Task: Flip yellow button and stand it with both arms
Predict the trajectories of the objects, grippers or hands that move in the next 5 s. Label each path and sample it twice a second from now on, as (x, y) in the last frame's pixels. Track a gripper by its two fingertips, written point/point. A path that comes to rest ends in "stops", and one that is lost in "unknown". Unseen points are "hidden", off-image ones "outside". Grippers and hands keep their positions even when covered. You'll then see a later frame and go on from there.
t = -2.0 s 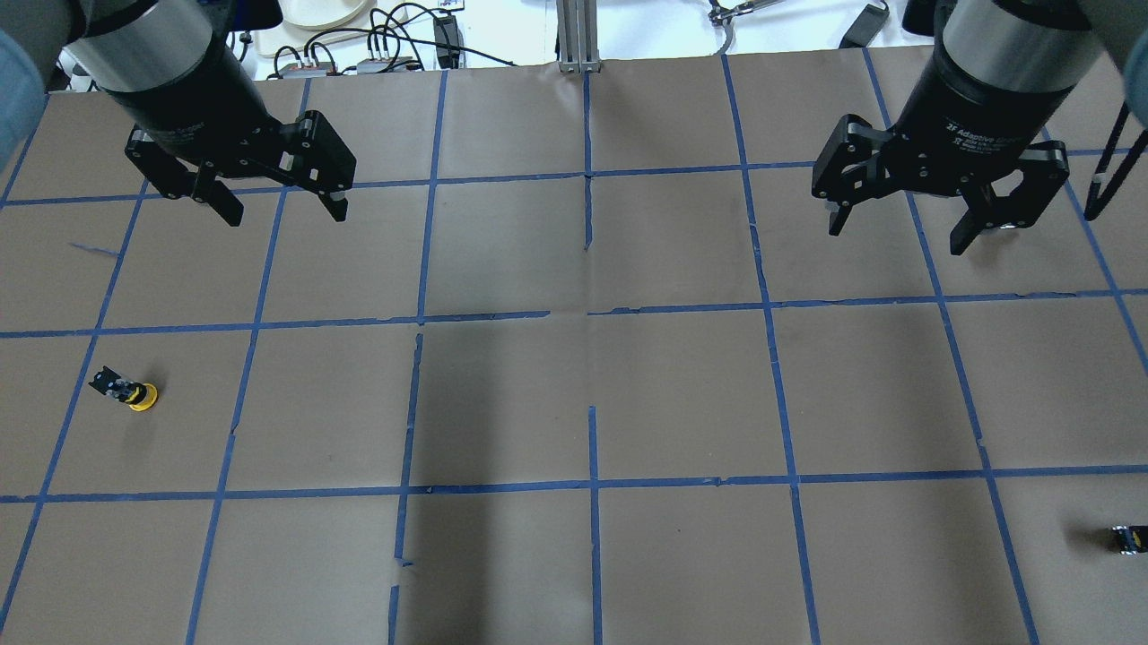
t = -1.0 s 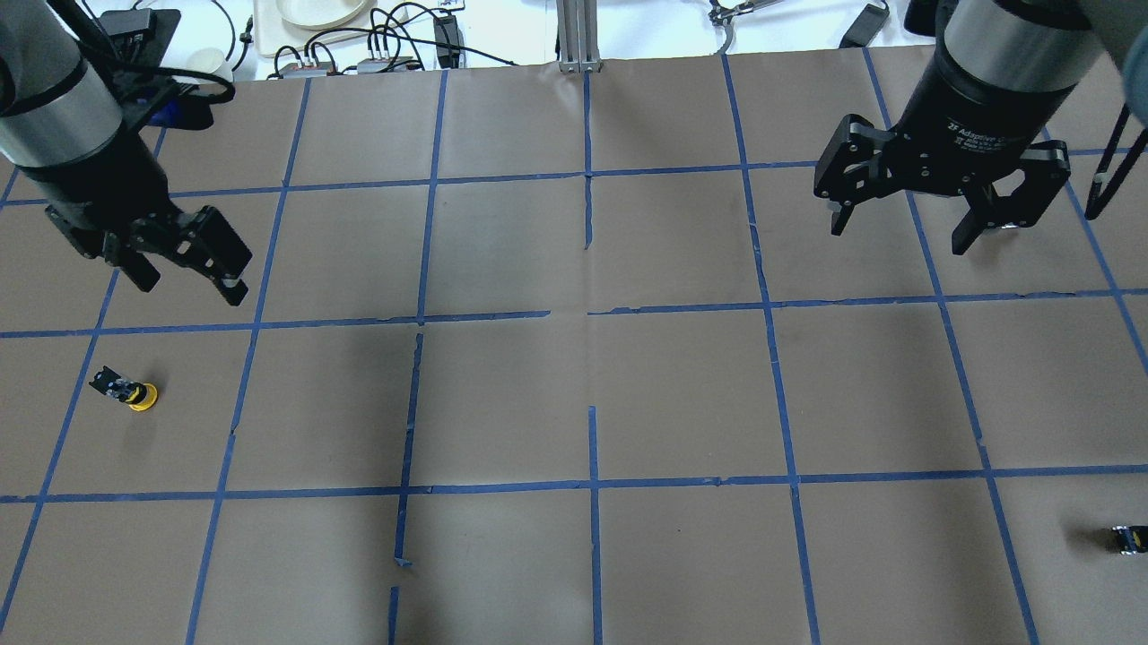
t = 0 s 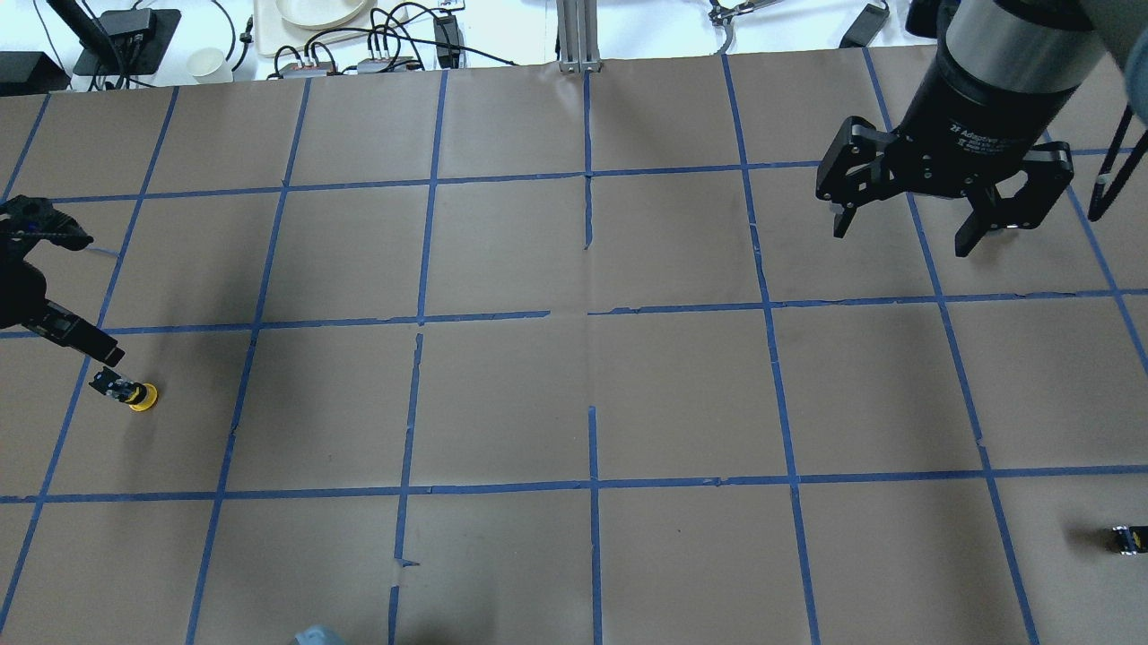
yellow push button: (126, 389) (126, 389) (126, 389) (126, 389) (126, 389) (126, 389) (126, 388) (131, 362) (180, 310) (305, 257) (451, 205)
robot's left gripper: (59, 333)/(116, 359) (72, 360)/(120, 386) (86, 362)/(130, 392) (86, 358)/(131, 389) (93, 363)/(132, 389) (95, 366)/(133, 390) (105, 375)/(126, 389) (107, 353)/(126, 366) (170, 281)/(191, 295) (338, 254)/(360, 261) (523, 241)/(545, 233)
robot's right gripper: (842, 230)/(952, 248) (842, 231)/(953, 249) (842, 231)/(952, 249) (841, 231)/(951, 249) (840, 230)/(951, 248) (840, 230)/(949, 249) (838, 236)/(947, 255) (839, 238)/(947, 257) (841, 233)/(948, 254) (815, 183)/(902, 235) (777, 109)/(829, 192)

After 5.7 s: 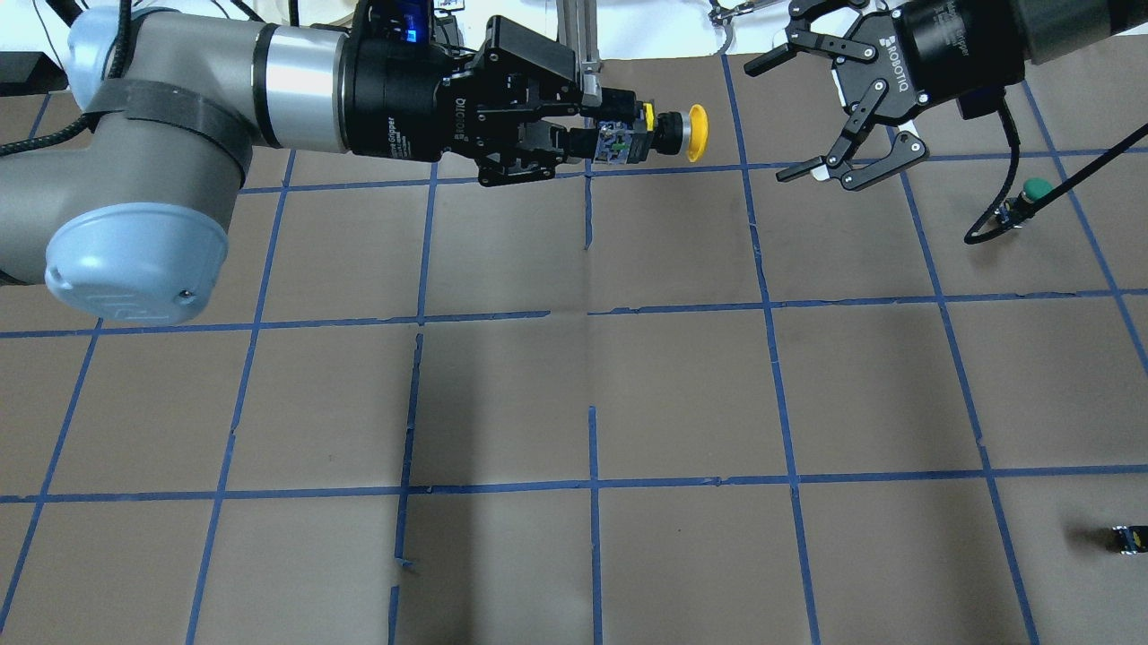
yellow push button: (648, 134) (657, 109) (658, 106) (658, 105) (659, 102) (660, 99) (660, 99) (659, 96) (658, 93) (732, 118) (872, 175)
robot's left gripper: (626, 144)/(640, 108) (636, 124)/(646, 84) (636, 121)/(647, 81) (637, 121)/(647, 81) (638, 117)/(648, 76) (639, 115)/(649, 73) (639, 114)/(649, 73) (639, 115)/(649, 73) (620, 140)/(639, 48) (588, 163)/(623, 82) (517, 183)/(572, 128)
robot's right gripper: (747, 76)/(776, 174) (737, 42)/(760, 153) (707, 27)/(731, 147) (695, 31)/(718, 151) (687, 46)/(707, 151) (686, 52)/(706, 155) (685, 58)/(705, 159) (681, 82)/(691, 137) (680, 78)/(690, 133) (743, 97)/(755, 147) (879, 166)/(902, 202)

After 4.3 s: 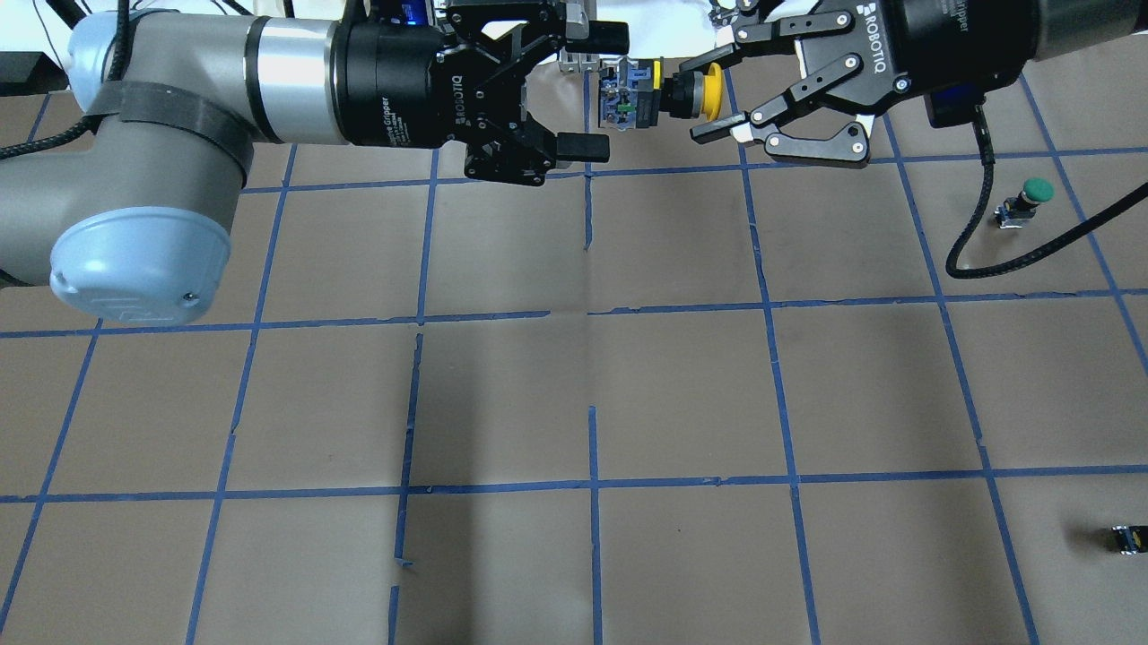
yellow push button: (658, 93) (807, 144) (936, 211) (1030, 257) (1080, 286) (1083, 315) (1075, 326) (1073, 337) stops
robot's left gripper: (610, 148)/(633, 51) (556, 176)/(603, 109) (462, 196)/(527, 155) (352, 239)/(431, 229) (294, 241)/(377, 246) (281, 235)/(365, 243) (281, 225)/(365, 234) stops
robot's right gripper: (690, 81)/(701, 135) (825, 121)/(841, 167) (924, 195)/(952, 222) (1052, 243)/(1084, 263) (1097, 273)/(1130, 292) (1091, 300)/(1122, 319) (1086, 307)/(1115, 327) (1084, 313)/(1112, 334) (1086, 314)/(1122, 340) (1086, 282)/outside (1096, 238)/outside

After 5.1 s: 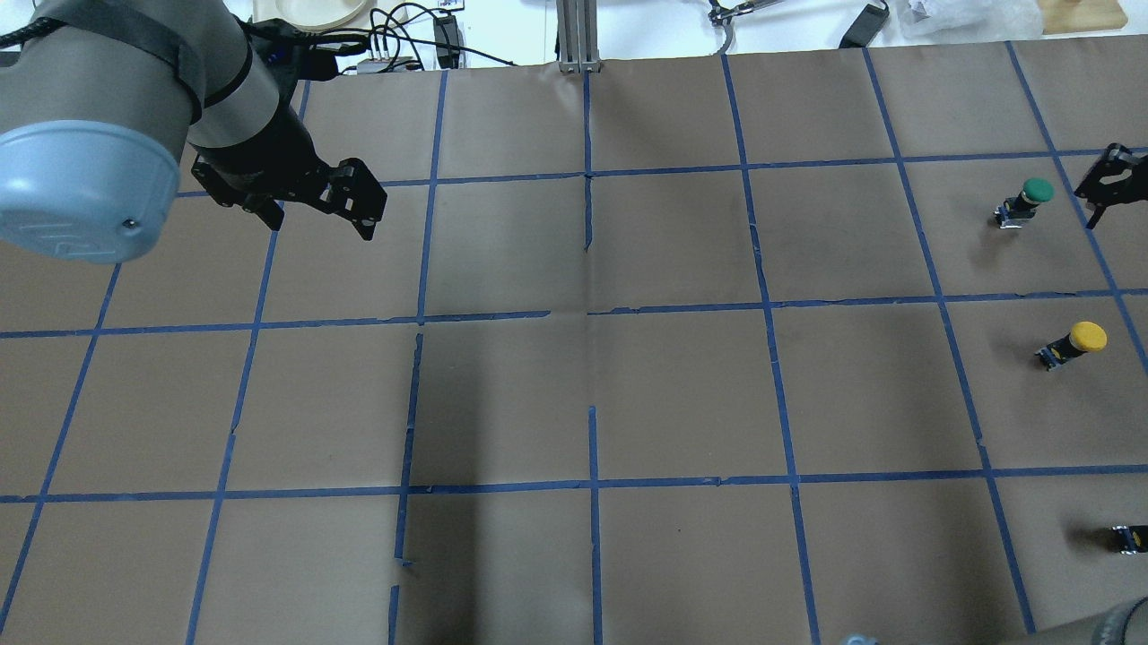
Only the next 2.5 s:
robot's right gripper: (1094, 226)/outside (995, 181)/(1090, 205) (876, 188)/(975, 202) (830, 240)/(932, 246) (824, 236)/(925, 243) (811, 235)/(907, 243)

